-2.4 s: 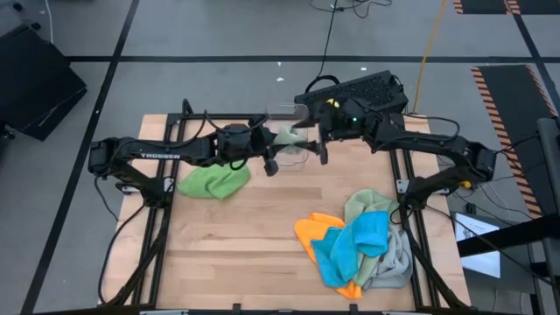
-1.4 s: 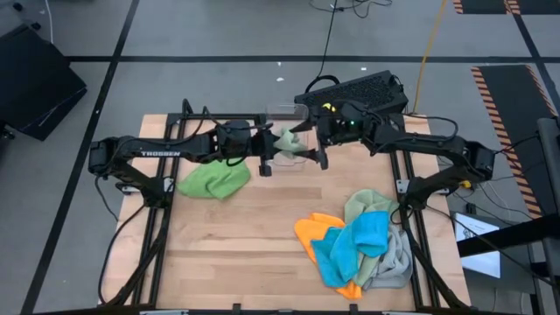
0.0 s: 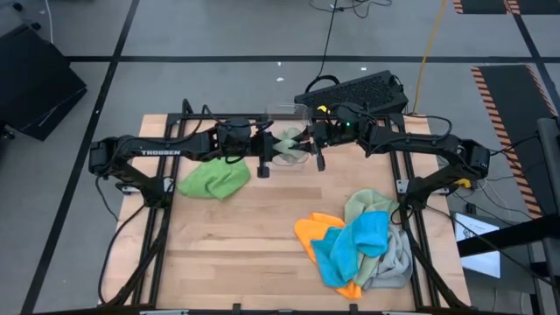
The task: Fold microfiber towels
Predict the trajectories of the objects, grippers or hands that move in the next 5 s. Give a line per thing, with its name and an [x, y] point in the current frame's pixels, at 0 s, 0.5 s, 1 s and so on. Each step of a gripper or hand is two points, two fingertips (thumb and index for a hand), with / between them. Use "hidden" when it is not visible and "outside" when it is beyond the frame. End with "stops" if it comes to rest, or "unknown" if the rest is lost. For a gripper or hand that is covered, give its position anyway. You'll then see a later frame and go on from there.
rolled pale green towel: [289, 145] [290, 146] [290, 144] [290, 141] [289, 139] [289, 137] [288, 133] [283, 126] [285, 141] [288, 146] [288, 134]
robot's left gripper: [289, 143]/[289, 148] [285, 137]/[288, 150] [279, 135]/[285, 151] [280, 135]/[285, 150] [282, 137]/[285, 151] [282, 137]/[285, 152] [281, 135]/[281, 138] [276, 129]/[277, 131] [277, 149]/[276, 152] [280, 150]/[279, 153] [279, 132]/[280, 135]
robot's right gripper: [287, 147]/[287, 145] [287, 146]/[287, 144] [288, 141]/[288, 139] [288, 137]/[288, 135] [287, 136]/[287, 133] [287, 133]/[287, 130] [287, 130]/[287, 126] [299, 131]/[304, 111] [308, 147]/[307, 122] [297, 169]/[288, 144] [289, 154]/[288, 129]

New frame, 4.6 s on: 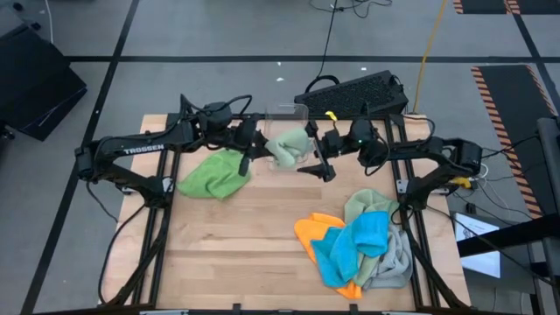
rolled pale green towel: [288, 147] [288, 131] [292, 129] [291, 121] [290, 114] [289, 107] [287, 113] [285, 118] [282, 121] stops
clear plastic bin: [286, 136] [286, 136] [286, 136] [286, 136] [286, 136] [285, 137] [279, 138] [274, 140] stops
hand on the right: outside outside outside outside outside [330, 306]/[329, 292] [324, 302]/[323, 287] [318, 297]/[317, 282] stops
robot's left gripper: [280, 148]/[279, 151] [279, 131]/[280, 134] [284, 131]/[285, 134] [275, 123]/[279, 134] [252, 104]/[262, 118] [252, 108]/[261, 120] [262, 123]/[268, 135] [263, 117]/[269, 129] [274, 118]/[279, 131] [281, 112]/[287, 130] [283, 121]/[283, 123]
robot's right gripper: [297, 169]/[288, 144] [288, 153]/[289, 128] [288, 139]/[290, 127] [290, 128]/[291, 125] [290, 116]/[292, 113] [290, 112]/[290, 109] [284, 122]/[283, 119] stops

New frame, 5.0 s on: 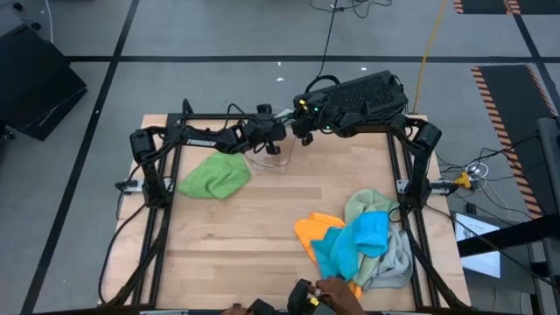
hand on the left: [248, 312]/[240, 305] [248, 310]/[242, 303] [246, 306]/[238, 300] [243, 304]/[234, 296] [242, 299]/[234, 291] [243, 302]/[237, 294] [243, 305]/[239, 297] [241, 308]/[237, 299] [234, 306]/[231, 296] [240, 306]/[239, 297] outside
hand on the right: [318, 296]/[316, 283] [336, 306]/[334, 296] [361, 312]/[365, 306] [364, 313]/[368, 308] [364, 313]/[368, 308] [365, 313]/[369, 308] [365, 313]/[370, 308] [365, 313]/[370, 308] [365, 313]/[370, 308] [365, 313]/[370, 308] outside
robot's left gripper: [283, 121]/[283, 123] [278, 120]/[278, 122] [272, 122]/[272, 124] [271, 125]/[271, 127] [271, 122]/[270, 127] [269, 122]/[269, 131] [272, 128]/[272, 138] [271, 129]/[272, 138] [263, 115]/[264, 117] [269, 127]/[269, 128] [272, 124]/[273, 128]
robot's right gripper: [284, 123]/[283, 119] [296, 124]/[295, 110] [310, 125]/[313, 112] [313, 125]/[316, 113] [313, 125]/[316, 113] [313, 125]/[316, 113] [313, 124]/[317, 112] [313, 125]/[317, 112] [313, 125]/[317, 112] [313, 125]/[317, 112] [311, 130]/[315, 117]

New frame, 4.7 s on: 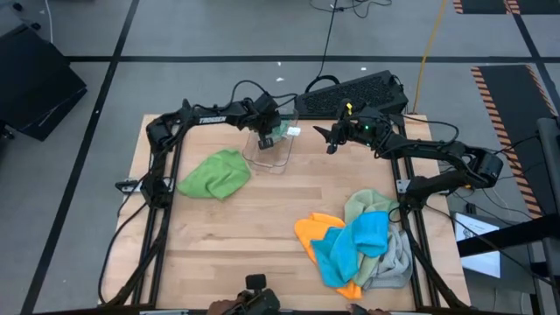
blue microfiber towel: [348, 246] [348, 246] [348, 246] [348, 246] [348, 246] [349, 246] [343, 240] [328, 232] [311, 224] [302, 213] [297, 201]
robot's left gripper: [271, 130]/[271, 130] [268, 117]/[271, 126] [275, 176]/[276, 187] [293, 216]/[294, 228] [315, 236]/[314, 252] [314, 247]/[314, 249] [317, 229]/[317, 229] [301, 198]/[302, 198] [289, 192]/[289, 192] [283, 164]/[284, 164] [284, 153]/[285, 154]
robot's right gripper: [313, 125]/[317, 112] [306, 142]/[310, 129] [307, 194]/[306, 181] [315, 226]/[314, 212] [321, 232]/[320, 217] [324, 237]/[322, 223] [326, 244]/[324, 230] [329, 243]/[327, 228] [319, 225]/[321, 210] [304, 213]/[308, 197] [288, 221]/[291, 207]

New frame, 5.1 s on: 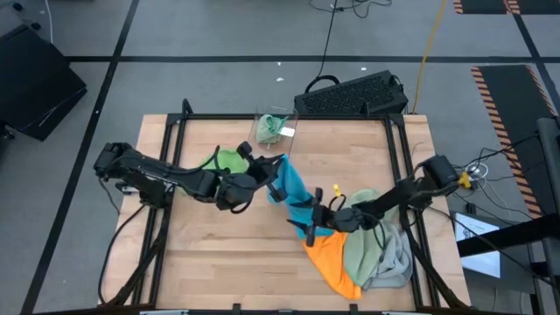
blue microfiber towel: [296, 199] [296, 200] [296, 200] [294, 198] [299, 179] [302, 170] [298, 209] [297, 223] [298, 220] stops
robot's left gripper: [285, 154]/[285, 155] [287, 158]/[287, 159] [286, 158]/[286, 158] [278, 154]/[278, 155] [268, 142]/[269, 143] [266, 169]/[266, 169] [265, 217]/[265, 218] [260, 256]/[260, 257] [263, 221]/[263, 221] [265, 199]/[265, 199] [269, 192]/[269, 192]
robot's right gripper: [286, 218]/[289, 205] [280, 211]/[283, 198] [282, 213]/[283, 210] [291, 208]/[291, 208] [333, 154]/[333, 154] [335, 167]/[335, 167] [329, 212]/[329, 212] [328, 244]/[328, 244] [330, 218]/[330, 218] [332, 197]/[332, 197] [332, 192]/[332, 191]

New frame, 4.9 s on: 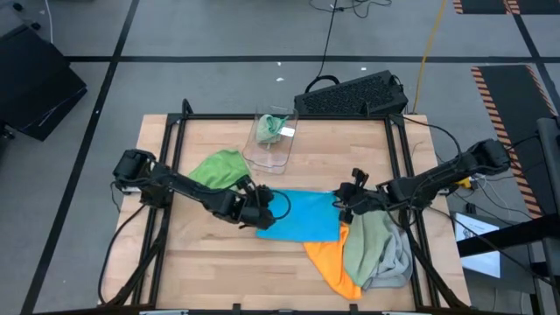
blue microfiber towel: [298, 215] [298, 215] [298, 214] [298, 214] [298, 213] [295, 214] [282, 220] [270, 226] [260, 231] stops
robot's left gripper: [268, 193]/[269, 194] [268, 192]/[270, 194] [263, 190]/[268, 198] [265, 225]/[267, 236] [262, 227]/[262, 240] [259, 230]/[259, 232] [230, 236]/[230, 237] [233, 263]/[233, 267] [237, 252]/[235, 263] [224, 257]/[220, 269] [226, 259]/[226, 259]
robot's right gripper: [332, 193]/[332, 192] [332, 194]/[333, 190] [327, 203]/[328, 195] [322, 218]/[323, 211] [313, 225]/[314, 218] [306, 220]/[307, 212] [298, 209]/[299, 202] [301, 214]/[301, 207] [300, 228]/[300, 220] [285, 233]/[286, 225] [269, 241]/[269, 233]

